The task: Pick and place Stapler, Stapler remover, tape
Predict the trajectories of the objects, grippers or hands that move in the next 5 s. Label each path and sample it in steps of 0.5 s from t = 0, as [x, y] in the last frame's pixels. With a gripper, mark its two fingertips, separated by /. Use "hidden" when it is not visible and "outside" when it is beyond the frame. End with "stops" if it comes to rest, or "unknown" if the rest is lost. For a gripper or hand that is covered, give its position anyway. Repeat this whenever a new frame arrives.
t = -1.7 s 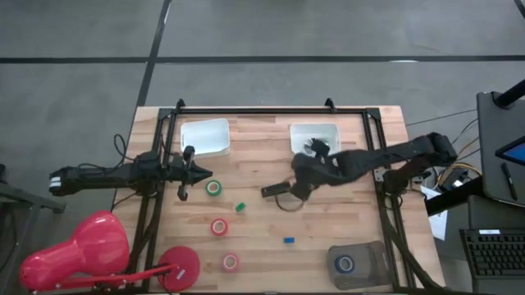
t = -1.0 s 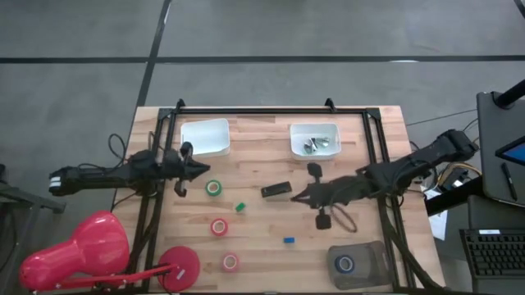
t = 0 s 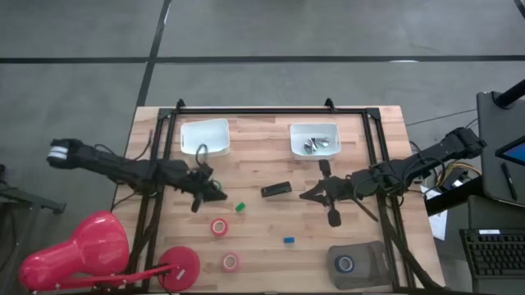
red tape roll: [219, 227] [219, 227] [219, 227] [223, 227] [239, 220] [261, 205] [272, 202] [282, 206] [284, 205] [286, 204] [300, 208]
robot's left gripper: [225, 198]/[225, 199] [217, 207]/[218, 216] [216, 217]/[218, 228] [219, 221]/[220, 225] [250, 209]/[250, 213] [264, 192]/[265, 196] [274, 190]/[275, 194] [283, 193]/[284, 197] [285, 194]/[286, 198] [284, 192]/[286, 198] [279, 196]/[281, 209]
robot's right gripper: [300, 197]/[300, 197] [298, 198]/[298, 198] [298, 198]/[298, 198] [298, 199]/[298, 199] [299, 210]/[299, 210] [300, 214]/[299, 210] [291, 219]/[286, 205] [284, 218]/[280, 203] [283, 218]/[280, 208] [282, 215]/[282, 212] [295, 216]/[294, 213]

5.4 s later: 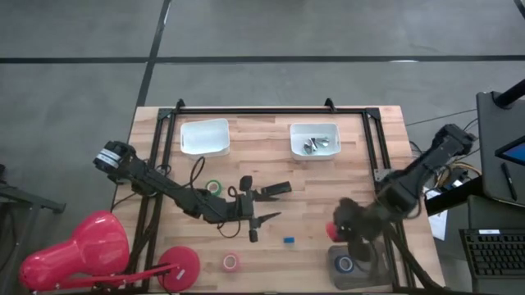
red tape roll: [334, 232] [358, 256] hidden hidden hidden hidden hidden hidden hidden hidden hidden
robot's left gripper: [278, 199]/[280, 212] [278, 199]/[280, 211] [278, 199]/[280, 211] [278, 199]/[279, 211] [278, 199]/[279, 211] [272, 201]/[274, 213] [245, 219]/[245, 229] [229, 242]/[228, 253] [230, 246]/[229, 256] [228, 251]/[228, 258] [231, 250]/[231, 261]
robot's right gripper: [333, 240]/[333, 238] [358, 266]/[359, 264] [365, 270]/[366, 268] [366, 269]/[368, 265] [365, 270]/[368, 264] [368, 275]/[371, 267] [360, 270]/[362, 263] [350, 261]/[351, 255] [349, 259]/[350, 254] stops

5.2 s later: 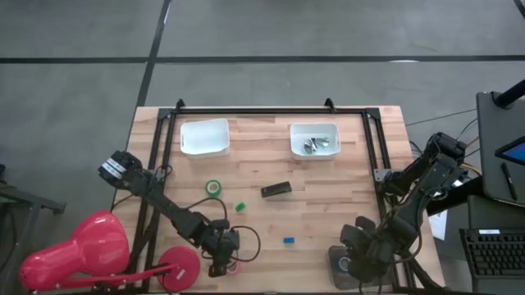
pink tape roll: [232, 265] [232, 266] [243, 261] [264, 250] [276, 240] [280, 235] [282, 233] stops
robot's left gripper: [230, 253]/[229, 264] [232, 254]/[231, 264] [242, 251]/[241, 253] [269, 240]/[269, 243] [276, 230]/[276, 234] [281, 222]/[282, 226] [281, 222]/[281, 226] [281, 220]/[281, 224] [281, 218]/[282, 222] [282, 219]/[282, 225] [281, 215]/[282, 231]
robot's right gripper: [346, 256]/[347, 253] [345, 255]/[346, 251] [325, 260]/[324, 256] [309, 253]/[308, 248] [300, 249]/[299, 241] [293, 246]/[291, 226] [285, 247]/[283, 229] [285, 249]/[283, 236] [282, 244]/[282, 240] stops

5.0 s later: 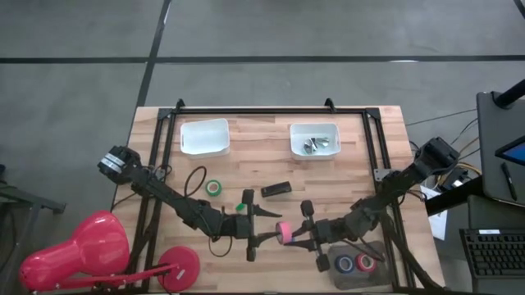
pink tape roll: [284, 233] [300, 230] [334, 249] [361, 258] [367, 258] hidden hidden hidden hidden hidden hidden
robot's left gripper: [281, 215]/[282, 231] [281, 215]/[282, 230] [281, 215]/[282, 230] [281, 215]/[282, 231] [281, 215]/[282, 230] [281, 215]/[282, 231] [281, 215]/[282, 231] [280, 211]/[282, 226] [264, 189]/[269, 201] [235, 166]/[242, 176] [215, 173]/[222, 180]
robot's right gripper: [283, 243]/[283, 240] [297, 236]/[297, 234] [337, 261]/[337, 260] [366, 264]/[367, 262] [369, 266]/[370, 264] [368, 268]/[369, 266] [366, 269]/[367, 268] [362, 272]/[366, 265] [349, 256]/[353, 249] [338, 247]/[340, 241] [338, 245]/[340, 239]

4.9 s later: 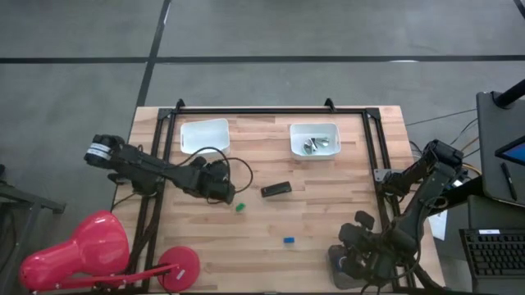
robot's left gripper: [217, 170]/[225, 178] [217, 182]/[224, 189] [215, 189]/[222, 195] [218, 191]/[221, 194] [234, 187]/[235, 189] [264, 201]/[264, 204] [269, 220]/[268, 223] stops
robot's right gripper: [338, 245]/[340, 239] [339, 244]/[340, 240] [338, 243]/[339, 239] [337, 242]/[338, 238] [333, 238]/[334, 234] [323, 228]/[324, 223] [304, 224]/[308, 215] [287, 215]/[293, 203] [277, 215]/[281, 203] [272, 212]/[274, 204] [273, 210]/[273, 208]

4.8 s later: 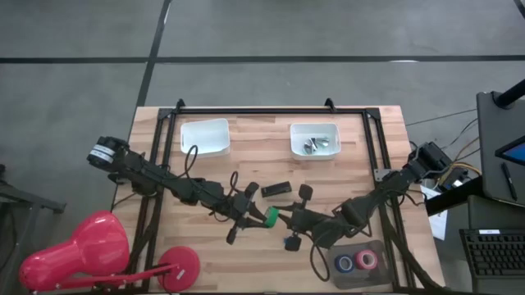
green tape roll: [271, 217] [287, 219] [312, 234] [343, 260] hidden hidden hidden hidden hidden hidden [341, 261]
robot's left gripper: [270, 223]/[269, 226] [271, 222]/[268, 228] [271, 220]/[268, 227] [271, 219]/[268, 226] [271, 219]/[268, 226] [271, 219]/[268, 226] [271, 219]/[268, 226] [271, 219]/[268, 226] [271, 219]/[268, 226] [268, 216]/[266, 223] [256, 193]/[258, 199]
robot's right gripper: [272, 210]/[273, 208] [277, 207]/[277, 206] [311, 227]/[311, 225] [347, 258]/[347, 256] [352, 265]/[353, 263] [352, 265]/[353, 263] [349, 261]/[351, 259] [349, 258]/[350, 255] [348, 258]/[350, 254] [348, 261]/[352, 252] [335, 238]/[337, 232]

